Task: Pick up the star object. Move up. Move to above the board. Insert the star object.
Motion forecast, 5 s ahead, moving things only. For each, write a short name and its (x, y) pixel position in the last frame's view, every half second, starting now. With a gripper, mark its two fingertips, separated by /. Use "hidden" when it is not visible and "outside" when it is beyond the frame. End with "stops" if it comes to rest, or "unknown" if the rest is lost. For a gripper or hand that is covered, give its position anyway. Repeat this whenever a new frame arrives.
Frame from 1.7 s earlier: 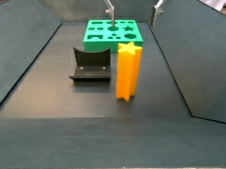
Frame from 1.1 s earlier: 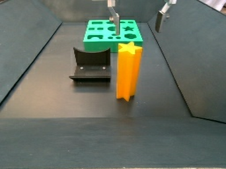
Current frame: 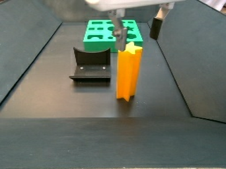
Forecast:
orange star peg: (128, 71) (128, 71) (128, 71) (128, 71) (127, 71) (128, 71) (129, 70) (130, 61) (135, 40) (140, 23) (144, 13)
gripper: (123, 49)/(151, 39) (115, 66)/(142, 55) (115, 73)/(141, 61) (117, 75)/(142, 63) (125, 73)/(136, 67) (126, 73)/(137, 68) (127, 72)/(138, 67) (127, 64)/(139, 58) (131, 46)/(143, 42) (140, 15)/(154, 12) outside

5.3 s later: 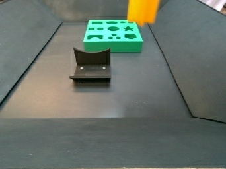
orange star peg: (143, 9) (135, 3) hidden hidden hidden hidden (126, 3) (126, 5) (127, 7) (127, 9) (128, 12)
gripper: outside outside outside outside outside outside outside outside outside (123, 1)/(132, 0) (123, 5)/(132, 5)

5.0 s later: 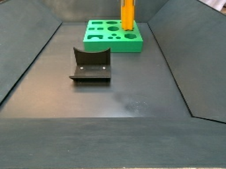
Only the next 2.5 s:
orange star peg: (128, 12) (130, 12) (129, 13) (127, 15) (126, 20) (126, 20)
gripper: (123, 5)/(132, 5) (125, 6)/(135, 6) (126, 6)/(135, 6) (122, 12)/(131, 11) (122, 19)/(131, 19) (122, 19)/(130, 19)

